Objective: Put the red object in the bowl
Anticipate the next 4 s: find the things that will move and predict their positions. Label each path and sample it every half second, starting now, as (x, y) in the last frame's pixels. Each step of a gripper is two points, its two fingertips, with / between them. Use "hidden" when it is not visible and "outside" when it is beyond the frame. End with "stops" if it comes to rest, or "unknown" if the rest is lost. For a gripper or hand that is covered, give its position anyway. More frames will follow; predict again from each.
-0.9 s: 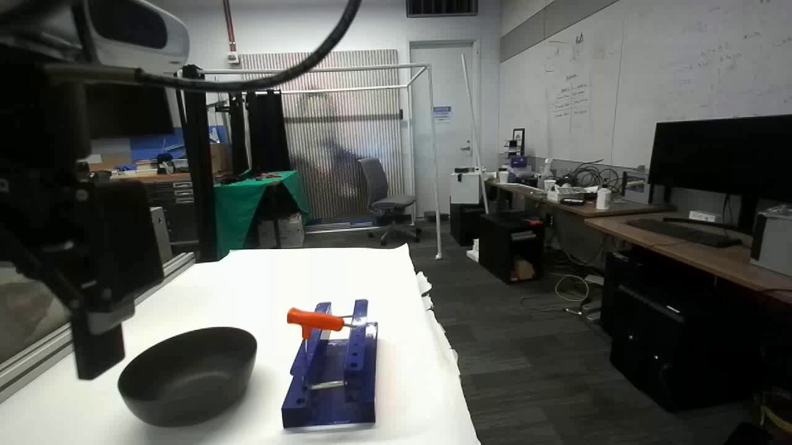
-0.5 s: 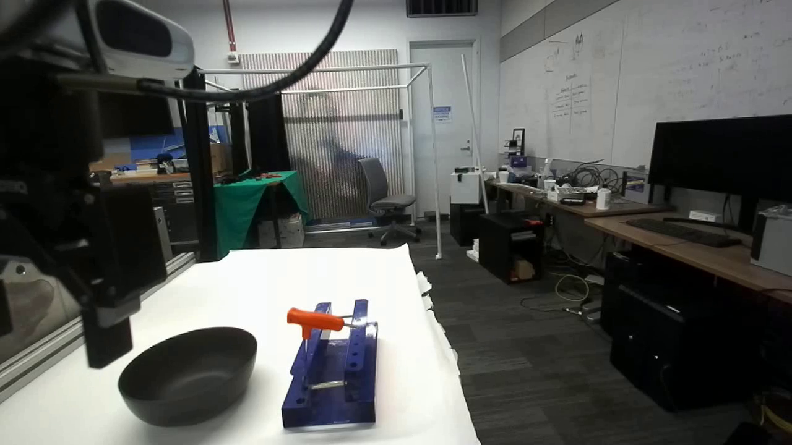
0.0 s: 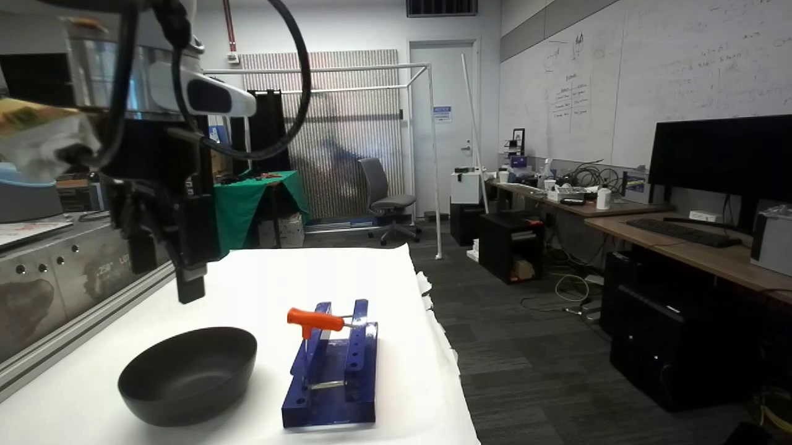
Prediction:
red T-handle hex key: (313, 325) (313, 325) (313, 325) (313, 324) (313, 317) (296, 289) (248, 227) (219, 278) (212, 345)
gripper: (189, 300)/(145, 274) (279, 292)/(260, 267) (305, 304)/(295, 281) (303, 316)/(301, 293) (306, 335)/(306, 318) (304, 316)/(303, 309) (252, 235)/(250, 229) (225, 282)/(222, 273) (207, 368)/(204, 358)

